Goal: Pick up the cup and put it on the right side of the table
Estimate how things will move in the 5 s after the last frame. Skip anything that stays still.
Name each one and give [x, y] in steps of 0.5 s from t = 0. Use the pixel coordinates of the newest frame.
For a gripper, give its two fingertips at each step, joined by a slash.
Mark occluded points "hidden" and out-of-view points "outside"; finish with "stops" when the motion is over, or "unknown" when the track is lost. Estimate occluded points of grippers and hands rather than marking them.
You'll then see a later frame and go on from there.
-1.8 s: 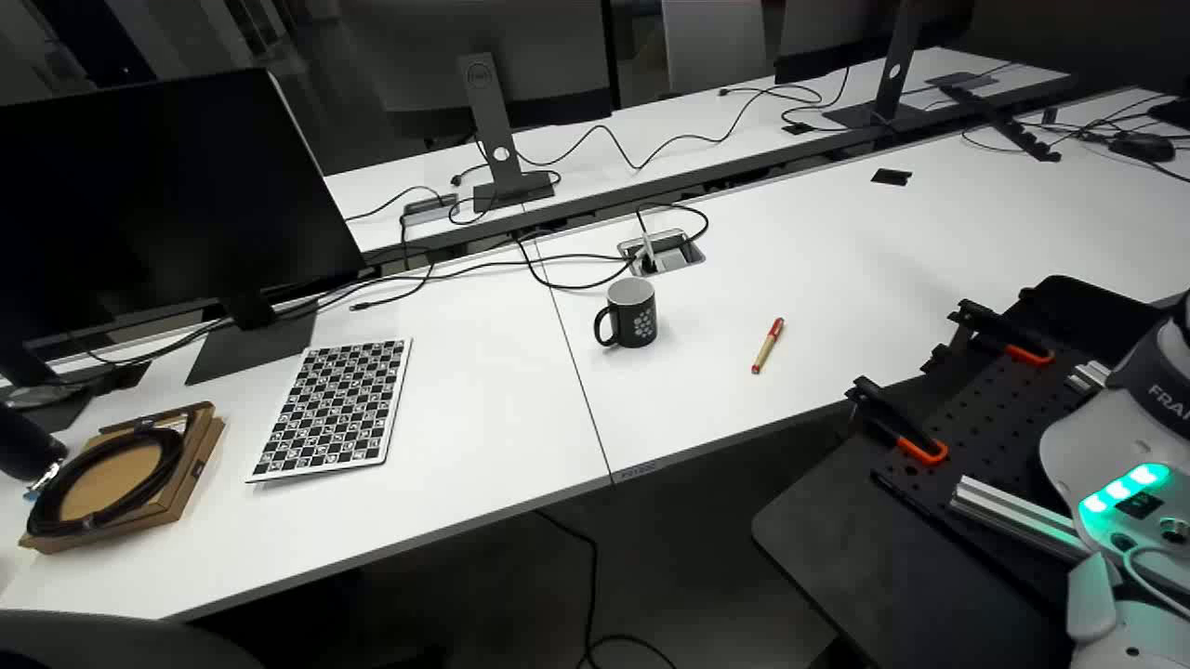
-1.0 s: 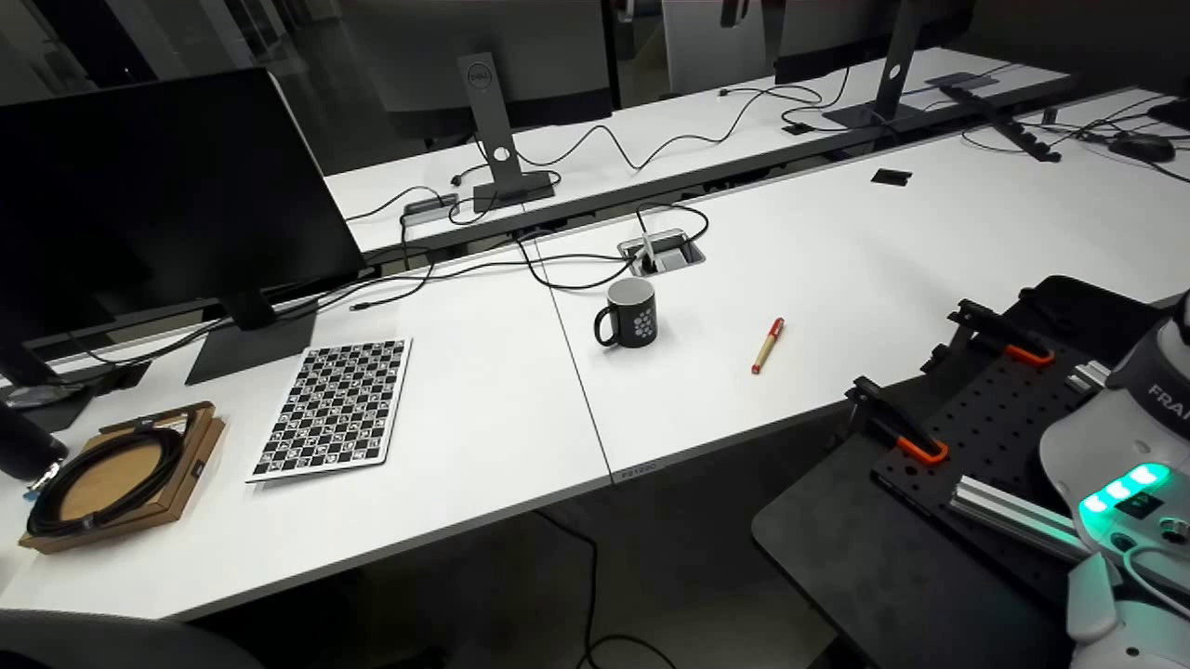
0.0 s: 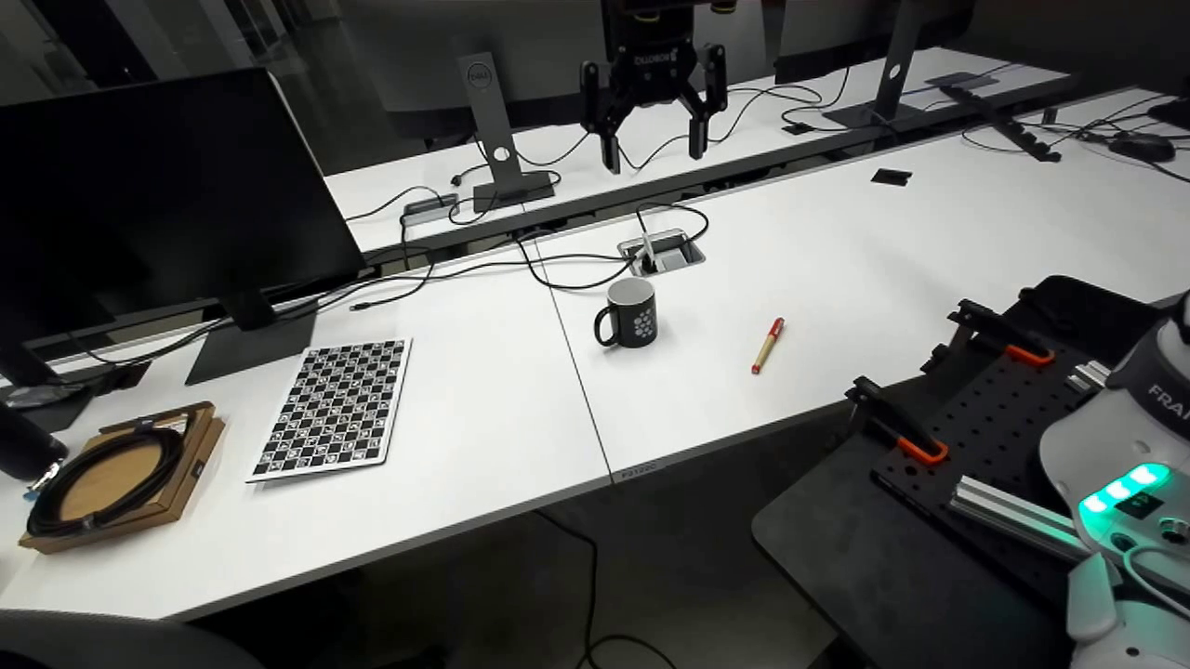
gripper: [695, 157]/[621, 172] [698, 162]/[626, 177] [696, 231]/[640, 259] [687, 246]/[635, 276] [685, 256]/[631, 278] [683, 263]/[630, 284] [667, 276]/[616, 286] [666, 285]/[618, 291] [646, 280]/[598, 287] [655, 268]/[606, 273] [667, 268]/[618, 274]

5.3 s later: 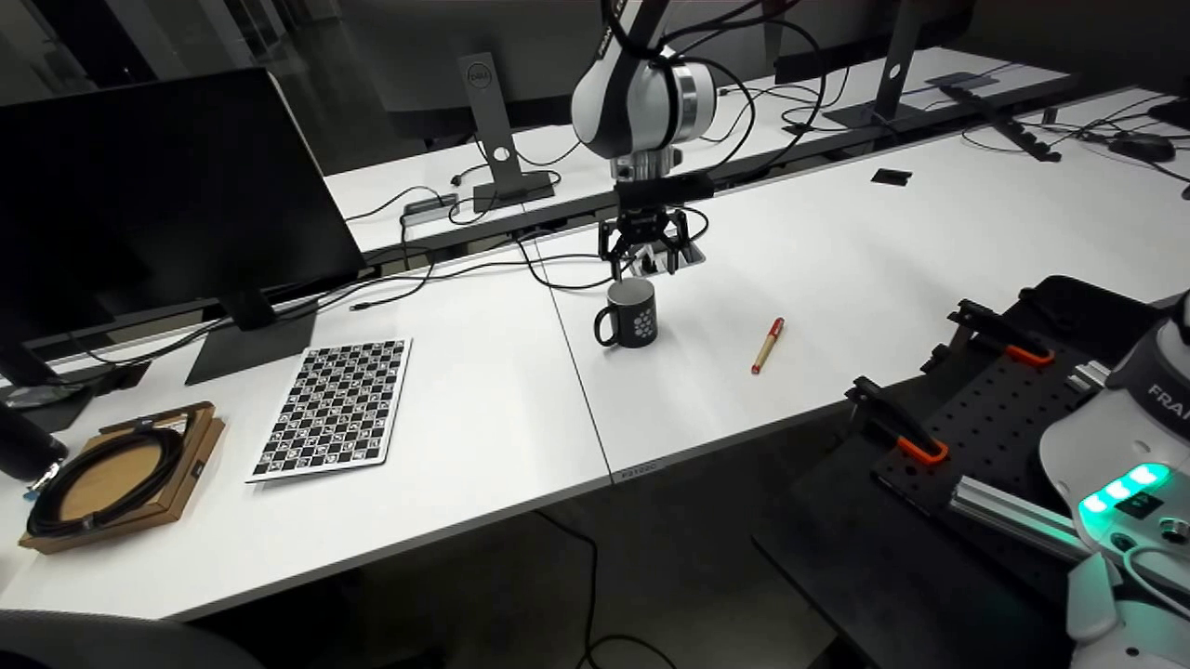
black mug: [628, 314] [628, 314] [628, 314] [629, 314] [634, 320] [634, 320] [629, 322] [625, 319] [630, 293] [648, 267] [672, 247]
gripper: [670, 273]/[622, 282] [672, 275]/[624, 284] [681, 284]/[633, 294] [676, 297]/[642, 305] [659, 304]/[653, 305] [658, 304]/[653, 305] [655, 306]/[651, 307] [651, 306]/[647, 307] [654, 281]/[649, 282] [670, 248]/[665, 249] [697, 230]/[693, 231]

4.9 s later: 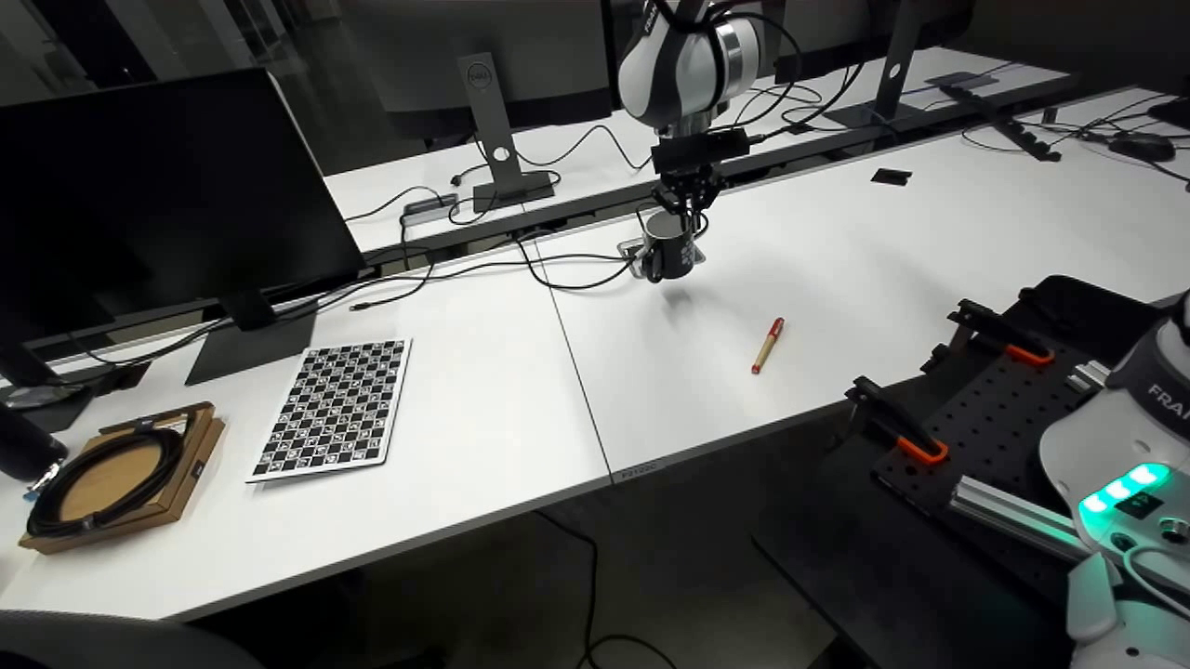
black mug: [667, 247] [700, 249] [736, 251] [751, 269] [743, 274] [741, 275] [744, 278] [745, 283] [744, 290] stops
gripper: [694, 231]/[689, 232] [725, 235]/[720, 236] [764, 240]/[759, 240] [780, 263]/[776, 263] [767, 271]/[763, 270] [767, 275]/[763, 273] [772, 275]/[767, 273] [772, 285]/[767, 283] [771, 291]/[767, 290] [783, 288]/[755, 281] [792, 261]/[742, 249]

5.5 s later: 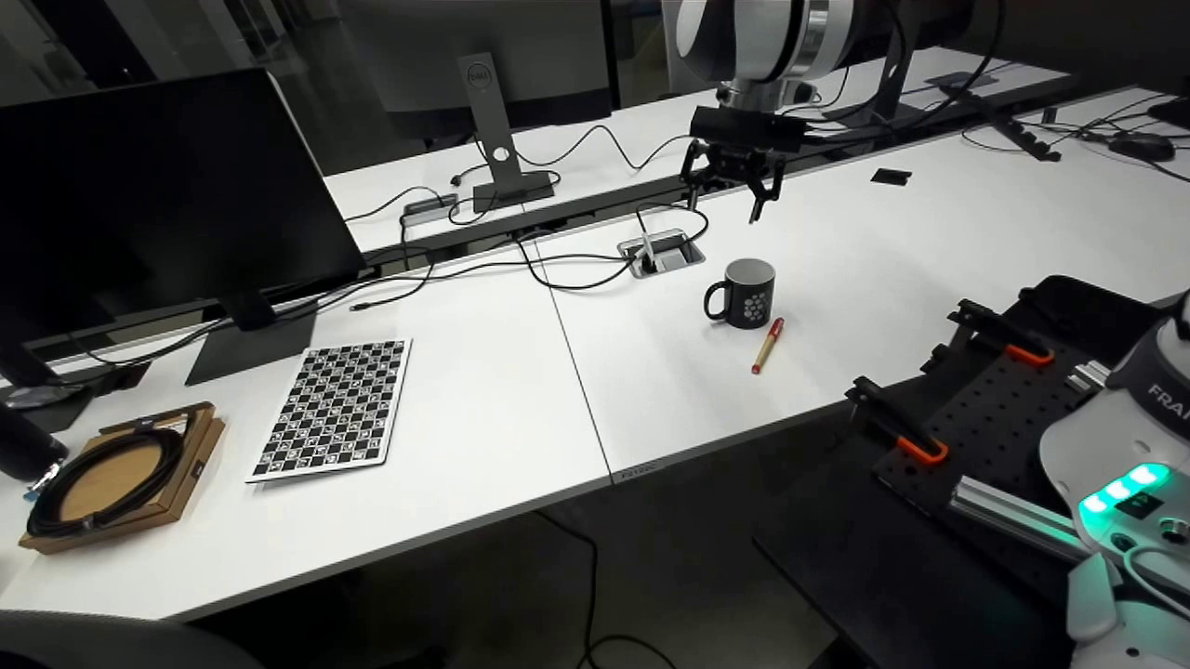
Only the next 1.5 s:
gripper: [748, 221]/[694, 211] [695, 213]/[638, 208] [689, 221]/[638, 222] [696, 229]/[654, 233]

